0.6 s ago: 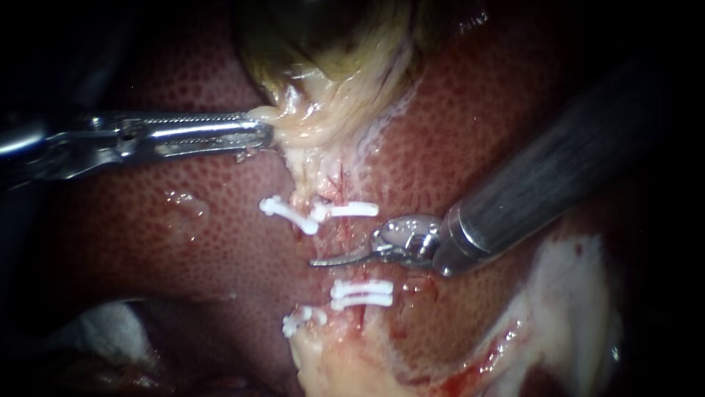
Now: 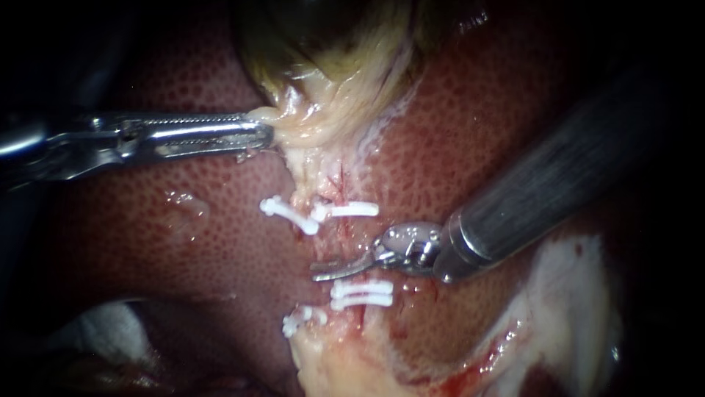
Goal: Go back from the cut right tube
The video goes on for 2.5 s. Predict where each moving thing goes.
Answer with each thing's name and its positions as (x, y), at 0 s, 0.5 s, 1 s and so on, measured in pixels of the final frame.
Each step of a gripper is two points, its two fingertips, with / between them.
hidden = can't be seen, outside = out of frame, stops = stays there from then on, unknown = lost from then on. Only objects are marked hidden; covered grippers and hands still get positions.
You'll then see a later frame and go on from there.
left gripper: (271, 128)/(271, 140) (270, 128)/(270, 140) (268, 127)/(268, 139) (279, 134)/(279, 146) (307, 149)/(308, 160) (322, 152)/(323, 163)
right gripper: (312, 267)/(313, 278) (334, 251)/(338, 290) (376, 240)/(386, 289) (419, 206)/(428, 259) (427, 206)/(435, 259) (427, 206)/(434, 259)

